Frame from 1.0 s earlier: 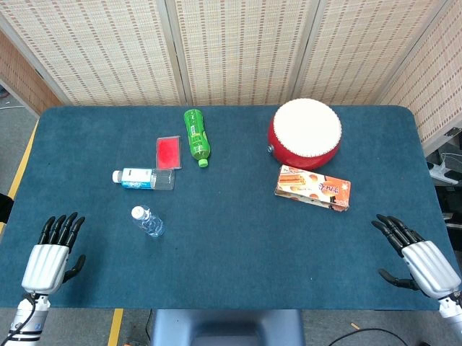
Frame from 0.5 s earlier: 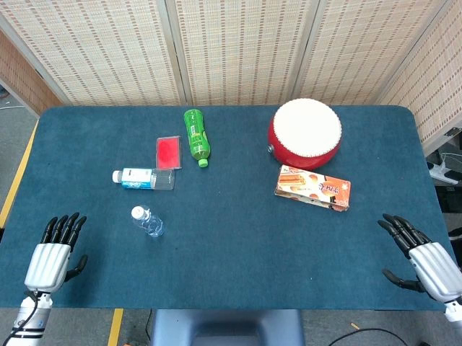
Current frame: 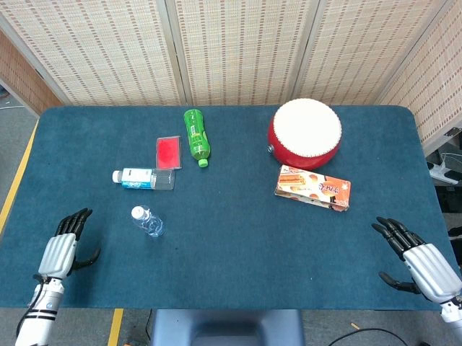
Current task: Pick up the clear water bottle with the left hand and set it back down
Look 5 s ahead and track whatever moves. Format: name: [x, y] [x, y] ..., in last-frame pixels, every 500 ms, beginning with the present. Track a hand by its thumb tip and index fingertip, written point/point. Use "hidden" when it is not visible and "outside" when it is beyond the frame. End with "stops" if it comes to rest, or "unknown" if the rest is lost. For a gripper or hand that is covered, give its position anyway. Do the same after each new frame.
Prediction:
clear water bottle with white cap: [148, 221] [148, 221] [151, 220] [152, 219] [149, 221] [142, 219] [119, 208] [116, 210] [112, 210] [115, 210] [123, 217]
left robot hand: [99, 249]/[92, 210] [126, 234]/[112, 199] [141, 227]/[126, 196] [148, 229]/[138, 199] [153, 232]/[147, 203] [151, 223]/[147, 201] [127, 217]/[123, 194] [126, 214]/[125, 197] [119, 213]/[121, 197] [123, 220]/[121, 196] [127, 217]/[131, 203]

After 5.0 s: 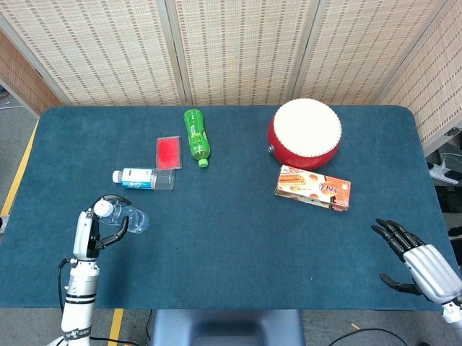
clear water bottle with white cap: [123, 217] [115, 216] [98, 205] [117, 213] [114, 209] [130, 215] [133, 218] [134, 219] [137, 221] [137, 228] [136, 230]
left robot hand: [127, 217]/[131, 203] [125, 218]/[123, 200] [110, 206]/[105, 190] [127, 214]/[126, 199] [123, 209]/[121, 195] [138, 213]/[134, 199] [141, 217]/[137, 201] [145, 222]/[137, 195] [147, 223]/[133, 189] [149, 227]/[136, 190] [145, 227]/[134, 187]

